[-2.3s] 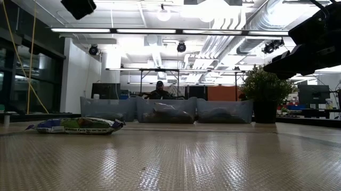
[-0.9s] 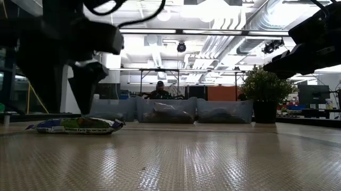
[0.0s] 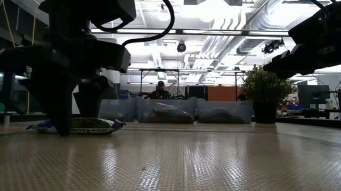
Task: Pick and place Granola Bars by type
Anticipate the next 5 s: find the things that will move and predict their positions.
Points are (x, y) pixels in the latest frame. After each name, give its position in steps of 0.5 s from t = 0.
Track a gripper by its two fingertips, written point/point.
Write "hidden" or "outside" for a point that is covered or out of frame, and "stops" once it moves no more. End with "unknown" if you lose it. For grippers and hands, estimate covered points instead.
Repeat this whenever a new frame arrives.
green and purple granola bar: (76, 126) (76, 126) (76, 125) (76, 125) (86, 112) (137, 50) hidden hidden hidden hidden (109, 46)
robot's left gripper: (88, 130)/(62, 135) (84, 131)/(65, 134) (82, 132)/(70, 133) (79, 132)/(74, 133) (86, 121)/(82, 121) (145, 62)/(144, 60) outside outside outside outside (102, 22)/(104, 22)

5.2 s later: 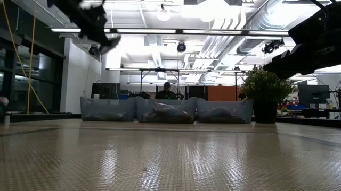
green and purple granola bar: (109, 46) (106, 78) (107, 95) (109, 107) (110, 114) stops
robot's left gripper: (110, 44)/(111, 44) (109, 82)/(109, 82) (113, 91)/(112, 91) (113, 101)/(112, 101) (113, 106)/(112, 107) (118, 106)/(118, 104) (127, 72)/(128, 70) (130, 30)/(130, 30) outside (96, 2)/(96, 2) (80, 8)/(80, 8)

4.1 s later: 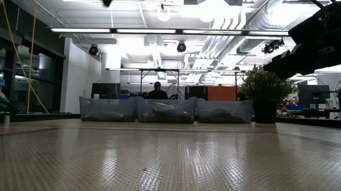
robot's left gripper: outside (91, 3)/(91, 3) (79, 9)/(79, 9) (80, 4)/(80, 4) (88, 17)/(88, 17) (91, 24)/(91, 24) (93, 38)/(93, 38) (91, 54)/(91, 54) (84, 50)/(84, 50) (87, 51)/(87, 51) (87, 51)/(87, 51)

